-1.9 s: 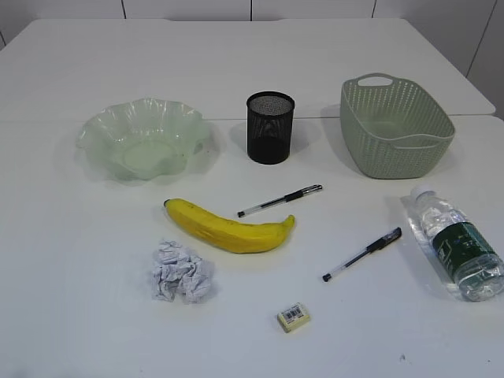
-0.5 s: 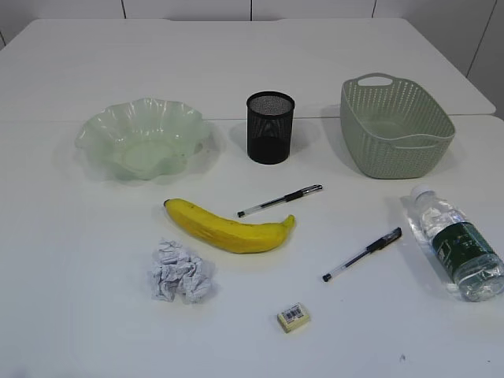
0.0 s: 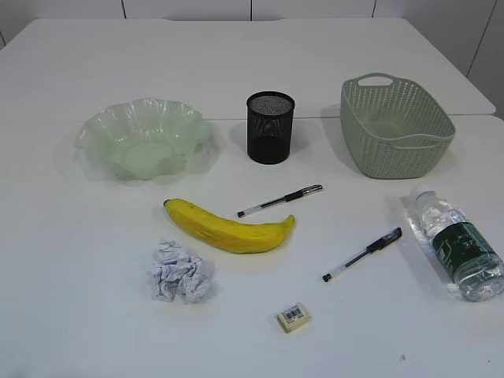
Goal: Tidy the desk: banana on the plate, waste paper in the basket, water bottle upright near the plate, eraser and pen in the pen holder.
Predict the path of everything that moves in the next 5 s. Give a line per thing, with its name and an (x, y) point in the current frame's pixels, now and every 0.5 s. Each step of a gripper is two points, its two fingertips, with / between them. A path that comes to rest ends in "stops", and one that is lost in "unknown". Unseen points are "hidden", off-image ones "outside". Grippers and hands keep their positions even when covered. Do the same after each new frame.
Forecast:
robot's right gripper: outside outside outside outside outside outside outside outside outside (501, 124)/outside (469, 84)/outside

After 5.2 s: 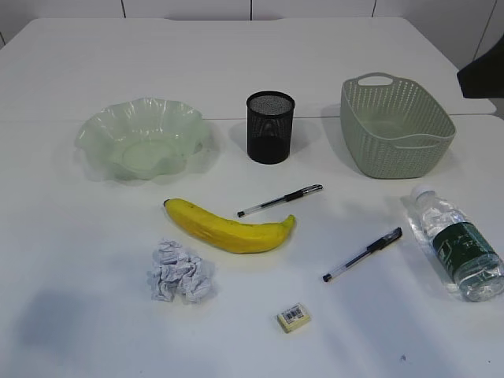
robot's left gripper: outside outside outside outside outside outside/(1, 87) outside/(25, 104) (17, 80)/(45, 111) (34, 75)/(54, 110) (64, 99)/(79, 135) (96, 103)/(109, 141)
robot's right gripper: (470, 85)/outside (473, 85)/outside (485, 104)/outside (497, 126)/outside (501, 132)/outside outside outside stops

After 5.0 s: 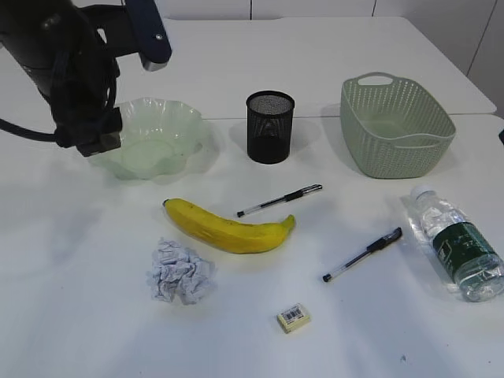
robot's left gripper: (96, 103)/(109, 141) (134, 106)/(146, 145) (179, 117)/(188, 156) (193, 107)/(201, 142) (188, 115)/(198, 149) (176, 127)/(184, 161) (201, 119)/(212, 146) (212, 157)/(219, 180) (223, 166)/(229, 189) (228, 164)/(235, 189) (229, 189)/(236, 217)

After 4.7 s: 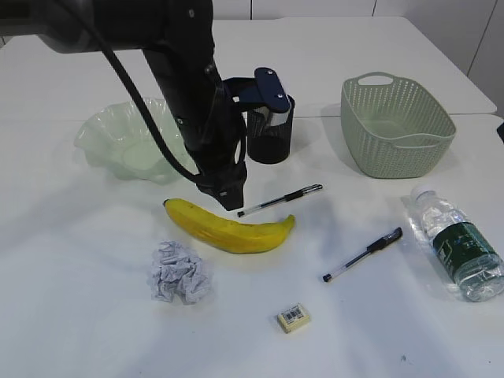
yellow banana: (228, 232) (228, 232) (228, 232) (228, 232) (228, 232) (228, 232) (227, 232) (219, 232) (220, 235) (220, 235) (226, 219)
robot's left gripper: (229, 171)/(236, 199) (229, 196)/(236, 224) (230, 211)/(237, 238) (232, 214)/(239, 242) (231, 223)/(238, 250) (233, 220)/(240, 247) (233, 222)/(238, 244) (233, 226)/(236, 240) (235, 229)/(238, 243) (235, 229)/(239, 242) (244, 211)/(249, 223)

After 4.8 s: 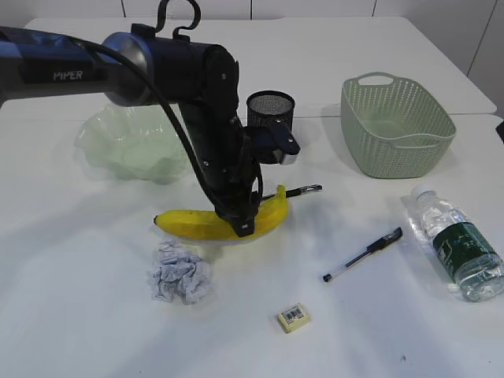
yellow banana: (225, 220) (228, 216) (238, 197) (249, 166) (244, 156) (243, 136) (235, 110) (191, 96) (152, 85) (145, 92) (138, 100)
robot's left gripper: (242, 214)/(247, 227) (247, 206)/(253, 218) (251, 195)/(257, 207) (268, 154)/(275, 165) (257, 146)/(265, 157) (261, 131)/(268, 142) (247, 95)/(255, 107) (197, 81)/(207, 92) (152, 69)/(164, 77) (136, 57)/(151, 62) (138, 78)/(152, 80)

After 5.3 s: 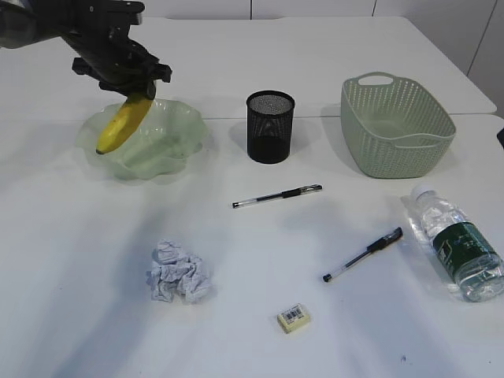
yellow banana: (134, 109) (137, 120) (139, 128) (139, 127) (143, 128) (152, 132) stops
robot's left gripper: (135, 89)/(149, 90) (137, 101)/(152, 101) (139, 107)/(154, 107) (140, 105)/(155, 105) (139, 105)/(156, 104) (137, 103)/(154, 104) (137, 103)/(154, 104) (127, 85)/(146, 85) (97, 54)/(117, 52) (71, 7)/(92, 3) outside
robot's right gripper: outside outside outside outside outside outside outside outside outside (478, 167)/outside (468, 169)/outside

